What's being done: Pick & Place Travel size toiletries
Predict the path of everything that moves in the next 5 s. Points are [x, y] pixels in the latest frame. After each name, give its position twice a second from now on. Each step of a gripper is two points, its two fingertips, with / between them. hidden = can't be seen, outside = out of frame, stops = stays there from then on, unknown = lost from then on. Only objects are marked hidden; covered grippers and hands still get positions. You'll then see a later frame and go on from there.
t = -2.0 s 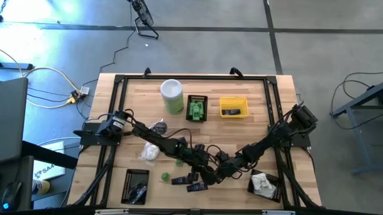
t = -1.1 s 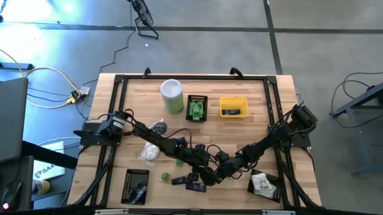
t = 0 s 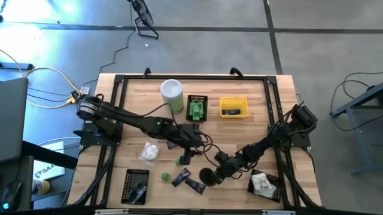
round black compact: [208, 176] [203, 174] [199, 159] [197, 133] [198, 130] [196, 128] stops
robot's left gripper: [204, 146]/[202, 154] [196, 138]/[194, 146] [177, 128]/[175, 137] [179, 126]/[177, 135] [180, 124]/[180, 133] [182, 125]/[180, 134] [181, 127]/[179, 136] [179, 127]/[178, 136] [177, 139]/[176, 147] [164, 130]/[161, 139] [163, 132]/[161, 140]
robot's right gripper: [215, 176]/[215, 176] [210, 173]/[210, 173] [207, 161]/[207, 161] [206, 136]/[206, 136] [207, 132]/[207, 132] [205, 129]/[205, 129] stops

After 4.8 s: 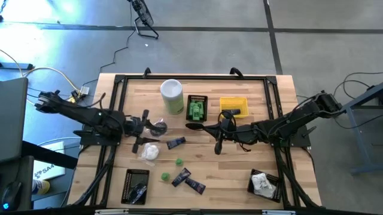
round black compact: [194, 127] [193, 128] [191, 129] [189, 131] [186, 129] stops
robot's left gripper: [162, 132]/[160, 140] [162, 128]/[160, 137] [163, 129]/[160, 138] [163, 122]/[163, 130] [167, 122]/[167, 130] [174, 123]/[174, 131] [178, 124]/[178, 132] [185, 125]/[186, 134] [185, 127]/[186, 132] stops
robot's right gripper: [203, 128]/[203, 128] [202, 129]/[202, 129] [200, 131]/[200, 131] [198, 132]/[198, 132] [193, 128]/[193, 128] stops

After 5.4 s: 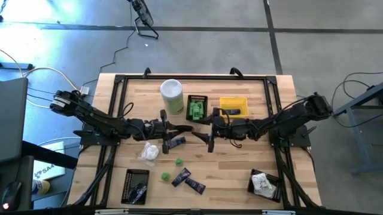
round black compact: [184, 128] [175, 125] [166, 132] [159, 142] [156, 159] [146, 176] [133, 177] [129, 183] [128, 183] stops
robot's left gripper: [185, 129]/[186, 131] [176, 126]/[176, 127] [166, 134]/[166, 136] [159, 145]/[159, 146] [156, 162]/[156, 163] [143, 180]/[143, 181] [129, 178]/[130, 179] [128, 182]/[130, 183] [123, 183]/[124, 185] [123, 184]/[124, 186] [120, 187]/[121, 189]
robot's right gripper: [192, 132]/[194, 122] [198, 134]/[200, 121] [198, 128]/[200, 116] [197, 123]/[200, 111] [197, 127]/[200, 116] [195, 129]/[197, 118] [195, 133]/[197, 121] stops

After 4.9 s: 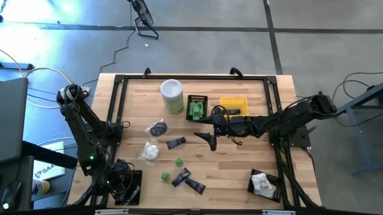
robot's left gripper: [119, 187]/[120, 188] [127, 183]/[128, 185] [138, 177]/[138, 180] [153, 160]/[153, 163] [169, 150]/[169, 153] [175, 145]/[176, 148] [184, 127]/[184, 130] [184, 119]/[183, 122] [177, 125]/[176, 127] [164, 125]/[164, 128] [159, 125]/[158, 128]
robot's right gripper: [195, 133]/[197, 121] [195, 133]/[197, 122] [195, 137]/[197, 126] [196, 139]/[197, 127] [196, 140]/[198, 129] [197, 145]/[198, 133] [196, 131]/[199, 120] [196, 123]/[200, 113] [196, 121]/[200, 111] [195, 132]/[196, 121] [189, 147]/[189, 136]

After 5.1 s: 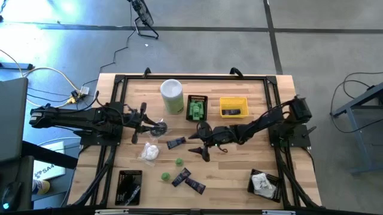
robot's right gripper: [189, 150]/[189, 139] [188, 159]/[187, 148] [183, 165]/[181, 154] [184, 165]/[182, 155] [183, 165]/[183, 154] [182, 163]/[182, 153] [181, 166]/[180, 155] [177, 168]/[176, 157] [177, 166]/[176, 159] stops

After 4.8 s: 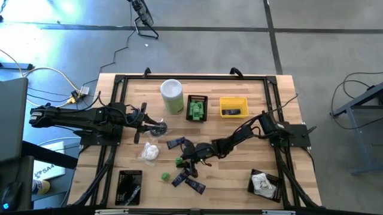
small green bottle: [179, 161] [182, 147] [190, 126] [196, 110] stops
robot's right gripper: [177, 166]/[176, 162] [178, 154]/[178, 150] [189, 126]/[191, 123] [197, 112]/[200, 110] [197, 112]/[199, 110] [195, 112]/[200, 108] [195, 108]/[201, 104] [190, 118]/[193, 114] [188, 133]/[189, 128] [185, 132]/[186, 127] [185, 130]/[186, 124]

